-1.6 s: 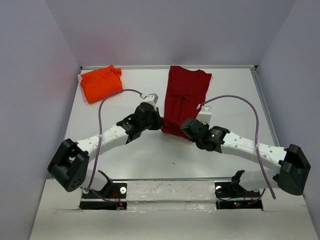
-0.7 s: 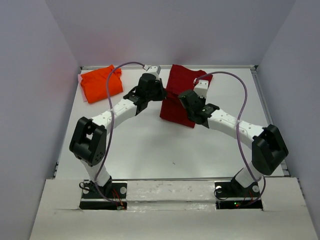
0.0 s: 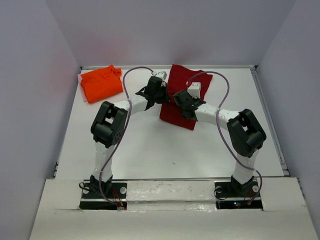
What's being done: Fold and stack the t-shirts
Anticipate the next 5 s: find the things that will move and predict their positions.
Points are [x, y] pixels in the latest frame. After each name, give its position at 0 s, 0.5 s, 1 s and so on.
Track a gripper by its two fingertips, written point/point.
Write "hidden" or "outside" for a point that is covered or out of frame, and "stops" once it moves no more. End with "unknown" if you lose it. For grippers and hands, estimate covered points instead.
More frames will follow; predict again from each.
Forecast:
robot's left gripper: [169, 99]/[169, 99] [163, 94]/[171, 94] [154, 82]/[163, 82] [144, 83]/[155, 83] [141, 82]/[151, 81] [142, 82]/[152, 82] [143, 83]/[153, 83] [143, 82]/[153, 82] [147, 90]/[157, 89] [155, 109]/[162, 109] [141, 92]/[151, 92]
robot's right gripper: [198, 107]/[198, 107] [197, 104]/[204, 105] [188, 102]/[196, 101] [178, 105]/[186, 103] [180, 90]/[188, 89] [187, 89]/[194, 88] [185, 78]/[193, 77] [187, 78]/[194, 80] [189, 89]/[196, 91] [189, 107]/[197, 109] [170, 105]/[177, 105]

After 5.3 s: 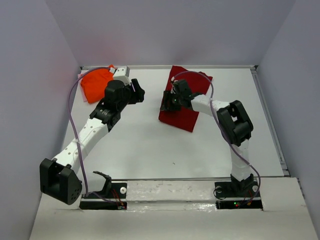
dark red t-shirt: [183, 98] [177, 104] [177, 115] stops
robot's left gripper: [134, 92]/[144, 91] [129, 91]/[139, 90] [128, 91]/[138, 89] [129, 92]/[139, 91] [144, 124]/[151, 122] [158, 143]/[165, 141] [159, 148]/[166, 146] [164, 146]/[171, 145] [165, 146]/[172, 145] stops
robot's right gripper: [160, 109]/[167, 110] [152, 120]/[159, 120] [160, 137]/[167, 136] [154, 119]/[162, 118] [187, 131]/[197, 130] [197, 145]/[206, 147] [198, 145]/[207, 147] [197, 146]/[206, 148] [195, 140]/[204, 141] [194, 143]/[203, 144] [196, 143]/[196, 143]

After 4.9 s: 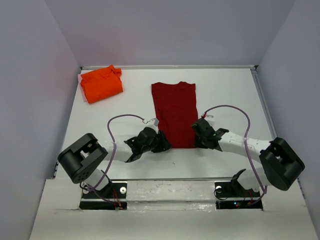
dark red t-shirt: [177, 115] [177, 116] [177, 120] [175, 119] [173, 113] [172, 108] [171, 106] stops
robot's left gripper: [166, 146]/[172, 145] [169, 146]/[169, 146] [168, 152]/[168, 152] [164, 146]/[164, 146] [163, 129]/[163, 129] [156, 113]/[156, 113] [157, 98]/[157, 98] [160, 94]/[160, 94] [159, 96]/[159, 96] [148, 89]/[161, 87] [139, 69]/[154, 68]
robot's right gripper: [195, 143]/[198, 144] [195, 144]/[195, 144] [197, 147]/[197, 147] [198, 142]/[198, 142] [195, 125]/[195, 125] [190, 107]/[190, 107] [188, 99]/[188, 99] [188, 97]/[188, 97] [186, 97]/[186, 97] [182, 92]/[191, 93] [177, 89]/[185, 89]

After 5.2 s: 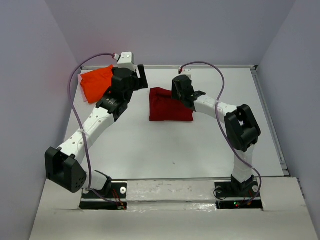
robot's left gripper: [129, 77]/[145, 76] [125, 75]/[141, 74] [124, 75]/[140, 73] [123, 74]/[139, 73] [124, 74]/[140, 73] [125, 74]/[141, 73] [139, 85]/[153, 83] [137, 101]/[150, 98] [133, 99]/[145, 95] [134, 101]/[146, 98] [135, 108]/[146, 104]
robot's right gripper: [174, 93]/[182, 93] [167, 95]/[174, 95] [162, 94]/[169, 93] [161, 91]/[168, 91] [162, 86]/[169, 85] [167, 84]/[175, 83] [172, 107]/[182, 101] [165, 120]/[173, 111] [167, 125]/[174, 116] [168, 122]/[174, 114] [170, 117]/[170, 117]

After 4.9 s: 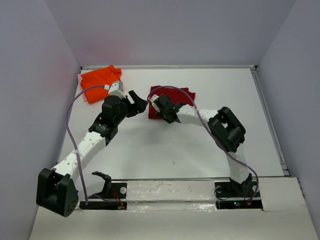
robot's left gripper: [135, 105]/[147, 102] [138, 118]/[148, 113] [145, 120]/[153, 114] [147, 117]/[152, 111] [143, 113]/[148, 107] [145, 114]/[149, 108] [150, 108]/[154, 102] [151, 109]/[157, 103] [150, 112]/[157, 106] [156, 113]/[162, 107] [158, 111]/[163, 105]
robot's right gripper: [170, 117]/[170, 117] [171, 116]/[171, 116] [173, 112]/[173, 112] stops

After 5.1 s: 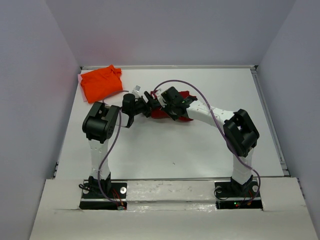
dark red t-shirt: [173, 106] [174, 106] [173, 106] [168, 100] [154, 89] [147, 85] [137, 79] [123, 74] [120, 72] [107, 67] [107, 66]
robot's left gripper: [158, 109]/[163, 103] [157, 104]/[162, 97] [160, 103]/[160, 103] [158, 99]/[158, 99] [143, 78]/[143, 78] [136, 73]/[136, 73] [126, 70]/[126, 70] [117, 60]/[117, 60] [115, 58]/[115, 58] [98, 53]/[98, 53] [100, 51]/[100, 51]
robot's right gripper: [173, 114]/[173, 114] [174, 115]/[174, 115] [174, 116]/[174, 116] [168, 129]/[177, 122] [164, 153]/[172, 146] [153, 156]/[161, 148] [150, 157]/[158, 149] [149, 157]/[156, 149] [148, 158]/[156, 149] stops

